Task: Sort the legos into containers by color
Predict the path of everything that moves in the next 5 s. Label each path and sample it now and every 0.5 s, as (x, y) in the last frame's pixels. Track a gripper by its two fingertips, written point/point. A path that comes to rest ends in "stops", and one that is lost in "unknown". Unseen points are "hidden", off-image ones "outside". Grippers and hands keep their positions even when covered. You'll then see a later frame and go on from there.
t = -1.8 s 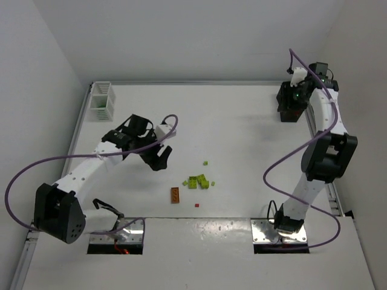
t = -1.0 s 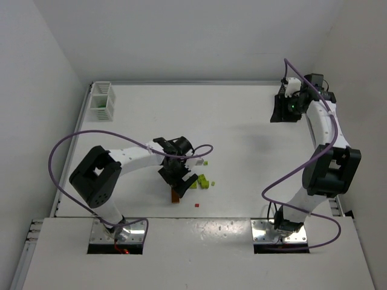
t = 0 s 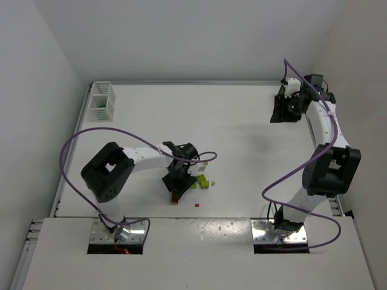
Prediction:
brown rectangular lego plate: (175, 196) (174, 198) (171, 163) (141, 116) (122, 99) (104, 84) (96, 81) (102, 91) hidden hidden hidden
robot's left gripper: (172, 191)/(179, 200) (177, 196)/(179, 198) (176, 161)/(178, 163) (144, 109)/(147, 109) (108, 83)/(111, 82) (94, 69)/(97, 68) (92, 75)/(94, 75) (88, 80)/(99, 77) (106, 80)/(125, 79) (138, 98)/(158, 100) (154, 99)/(173, 105)
robot's right gripper: (271, 121)/(281, 120) (271, 121)/(280, 120) (251, 128)/(259, 126) (235, 131)/(242, 128) (233, 134)/(241, 131) (233, 136)/(240, 133) (232, 137)/(239, 134) (231, 139)/(238, 136) (230, 142)/(237, 138) (238, 156)/(245, 151) (239, 153)/(247, 148)

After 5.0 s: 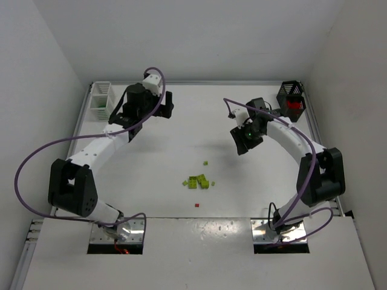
robot's left gripper: (154, 99)/(173, 105) (160, 107)/(178, 116) (158, 113)/(176, 121) (151, 112)/(170, 121) (141, 113)/(160, 120) (134, 113)/(154, 119) (132, 115)/(152, 119) (132, 117)/(151, 122) (138, 126)/(156, 132) (140, 128)/(158, 135) (143, 119)/(161, 125)
robot's right gripper: (239, 153)/(247, 148) (232, 154)/(239, 147) (217, 183)/(220, 173) (204, 208)/(202, 196) (201, 210)/(201, 200) (199, 209)/(199, 200) (197, 208)/(197, 200) (196, 205)/(196, 203) (198, 195)/(198, 193) (210, 153)/(211, 152) (252, 111)/(253, 111)

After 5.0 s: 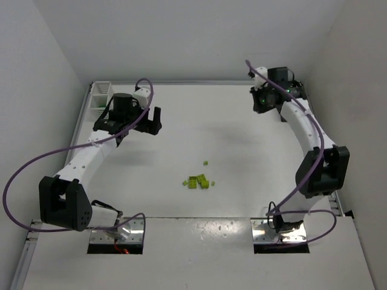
robot's left gripper: (143, 119)/(162, 126) (145, 120)/(164, 128) (146, 121)/(164, 129) (152, 123)/(168, 133) (162, 136)/(176, 147) (156, 135)/(170, 144) (155, 135)/(169, 144) (155, 136)/(169, 144) (153, 135)/(167, 142) (153, 135)/(167, 142) (164, 139)/(177, 150)
robot's right gripper: (255, 109)/(256, 108) (294, 98)/(295, 98) (294, 99)/(299, 98) (288, 106)/(295, 106) (256, 130)/(261, 127) (216, 174)/(221, 160) (210, 190)/(210, 175) (206, 189)/(208, 177) (206, 185)/(206, 181) (221, 147)/(223, 143) (271, 83)/(276, 82)

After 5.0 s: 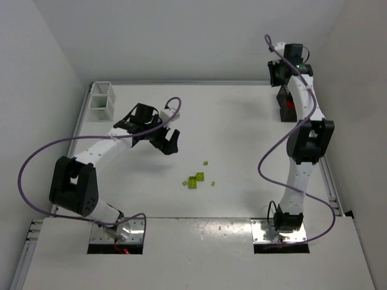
robot's left gripper: (164, 139)/(177, 150) (169, 143)/(181, 155) (173, 146)/(184, 160) (172, 145)/(183, 159) (151, 134)/(166, 141) (143, 132)/(158, 136) stops
robot's right gripper: (271, 83)/(276, 82) (283, 82)/(287, 81) (290, 86)/(296, 86) (276, 95)/(286, 94) (224, 172)/(226, 158) (205, 189)/(204, 174) (201, 185)/(200, 170) (200, 182)/(200, 167) (197, 176)/(197, 170) (226, 126)/(229, 121) (288, 79)/(294, 77)

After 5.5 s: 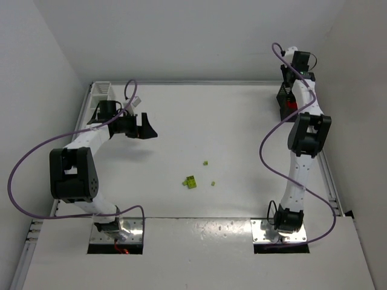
robot's right gripper: (290, 82)/(296, 80) (288, 84)/(298, 82) (254, 85)/(267, 75) (213, 191)/(211, 175) (200, 194)/(194, 176) (195, 191)/(190, 172) (193, 191)/(190, 177) (197, 178)/(197, 169) (255, 96)/(263, 90) (287, 88)/(296, 86) (291, 88)/(300, 85)

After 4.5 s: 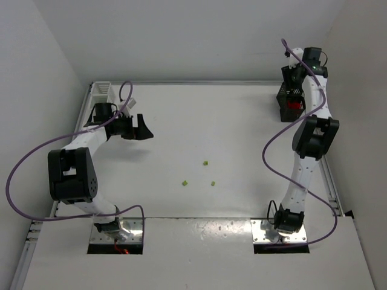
robot's right gripper: (287, 88)/(296, 86) (291, 88)/(300, 85) (290, 85)/(303, 82) (271, 90)/(281, 85) (225, 163)/(227, 157) (213, 170)/(214, 162) (209, 169)/(208, 161) (206, 169)/(206, 162) (205, 164)/(205, 163) (245, 117)/(246, 116) (294, 88)/(296, 88)

